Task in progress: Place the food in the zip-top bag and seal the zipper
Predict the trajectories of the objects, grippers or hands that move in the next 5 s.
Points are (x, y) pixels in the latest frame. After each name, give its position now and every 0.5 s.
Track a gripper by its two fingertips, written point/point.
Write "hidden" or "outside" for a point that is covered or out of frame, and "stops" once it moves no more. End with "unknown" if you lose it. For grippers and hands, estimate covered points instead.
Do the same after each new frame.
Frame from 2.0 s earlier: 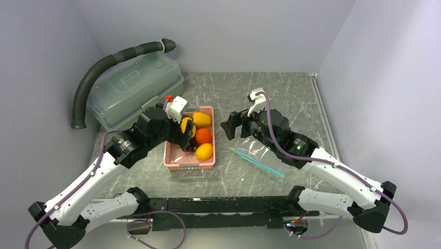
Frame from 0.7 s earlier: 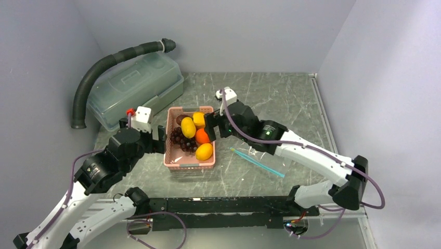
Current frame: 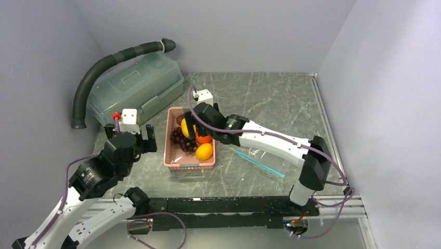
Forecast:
pink basket of fruit: (190, 138) (190, 138) (191, 138) (191, 138) (197, 138) (205, 138) stops
robot's right gripper: (190, 129)/(208, 123) (202, 126)/(214, 124) (212, 133)/(221, 132) (215, 133)/(218, 133) (220, 133)/(220, 133) (231, 133)/(231, 133) (228, 128)/(239, 127) (246, 127)/(266, 129) (266, 132)/(287, 138) (260, 121)/(280, 126) (256, 112)/(275, 116)

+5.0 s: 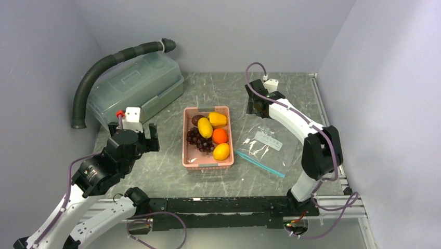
clear zip-top bag with blue zipper: (267, 147) (267, 147) (267, 147) (266, 145) (265, 139) (263, 135) (256, 129) (242, 119) (231, 114) (227, 112) (225, 109)
robot's left gripper: (132, 132)/(157, 133) (132, 132)/(157, 133) (132, 132)/(157, 133) (133, 132)/(157, 133) (143, 131)/(166, 135) (162, 132)/(182, 137) (179, 132)/(196, 138) (187, 130)/(202, 136) (192, 127)/(205, 132) (195, 123)/(208, 129) (195, 123)/(206, 127)
robot's right gripper: (256, 112)/(275, 116) (256, 116)/(272, 119) (262, 118)/(265, 119) (265, 115)/(266, 115) (269, 107)/(269, 107) (274, 98)/(274, 98) (266, 93)/(266, 93) (255, 84)/(256, 84) (245, 77)/(245, 77) (239, 73)/(239, 73) (237, 73)/(237, 73)

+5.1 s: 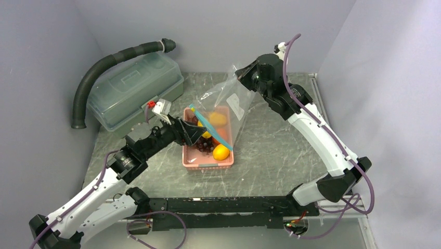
clear zip-top bag with blue zipper: (224, 109) (223, 109) (221, 109) (218, 108) (216, 105) (213, 107) (205, 104) (196, 99) (186, 101) (179, 111) (170, 117)
robot's left gripper: (195, 124)/(206, 128) (196, 124)/(207, 128) (199, 122)/(208, 125) (200, 125)/(208, 128) (201, 122)/(206, 125) (202, 123)/(202, 123) (194, 119)/(194, 119) (181, 113)/(181, 113) (170, 114)/(170, 114) (161, 119)/(161, 119) (152, 123)/(152, 123)
robot's right gripper: (238, 72)/(238, 72) (236, 72)/(236, 72) (234, 72)/(234, 72) (233, 72)/(233, 72) (232, 71)/(232, 71) (230, 73)/(231, 73) (225, 71)/(230, 79) (227, 72)/(235, 82) (230, 81)/(241, 88) (230, 106)/(241, 108) (228, 130)/(235, 130)

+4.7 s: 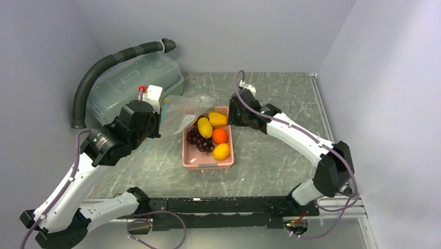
pink basket of fruit: (208, 138) (208, 138) (209, 138) (223, 132) (234, 128) (234, 128) (234, 128) (234, 128) (235, 126) (246, 127) (258, 127)
clear zip-top bag with blue zipper: (176, 117) (166, 118) (165, 122) (168, 123) (170, 125) (170, 126) (168, 126) (165, 127) (165, 128) (167, 128) (169, 129)
robot's left gripper: (158, 121)/(158, 121) (146, 123)/(146, 123) (144, 127)/(144, 127) (148, 130)/(148, 130) (150, 130)/(150, 130) (150, 130)/(150, 130) (148, 133)/(148, 133) stops
robot's right gripper: (229, 120)/(238, 121) (229, 133)/(235, 132) (231, 134)/(232, 134) (243, 129)/(244, 129) (256, 126)/(257, 126) (248, 117)/(258, 117) (218, 123)/(229, 122) (205, 129)/(214, 128) (211, 132)/(212, 131) (220, 130)/(221, 130) (238, 131)/(238, 131)

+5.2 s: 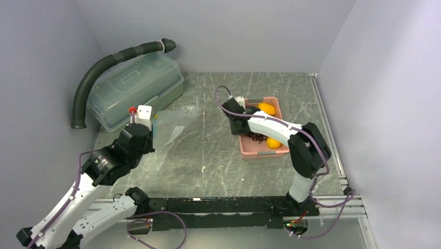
clear zip-top bag with blue zipper: (170, 129) (172, 131) (168, 130) (165, 129) (178, 135) (188, 140) (191, 140) (192, 141) stops
robot's left gripper: (150, 135)/(150, 135) (153, 136)/(153, 136) (155, 125)/(155, 125) (169, 131)/(169, 131) (192, 138)/(192, 138) (199, 138)/(199, 138) (202, 139)/(202, 139) (203, 140)/(203, 140) (202, 138)/(202, 138) stops
robot's right gripper: (239, 132)/(240, 131) (233, 129)/(242, 127) (223, 122)/(235, 121) (228, 132)/(240, 131) (226, 138)/(236, 139) (217, 139)/(226, 141) (207, 138)/(216, 139) (204, 134)/(214, 136) stops

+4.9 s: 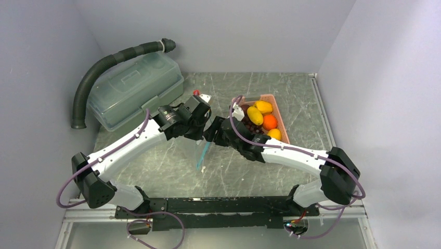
robot's left gripper: (200, 136)/(200, 136) (201, 136)/(201, 136) (201, 136)/(201, 136) (190, 131)/(190, 131) (177, 127)/(177, 127) (176, 136)/(176, 136) (183, 136)/(183, 136) (182, 135)/(182, 135) (184, 134)/(184, 134) (187, 134)/(187, 134) (193, 132)/(193, 132)
robot's right gripper: (203, 133)/(213, 135) (202, 131)/(211, 133) (208, 129)/(208, 129) (213, 133)/(213, 133) (206, 130)/(206, 130) (201, 136)/(201, 136) (211, 144)/(211, 144) (213, 144)/(216, 144) (211, 136)/(221, 135) (225, 128)/(237, 127) (250, 120)/(263, 120)

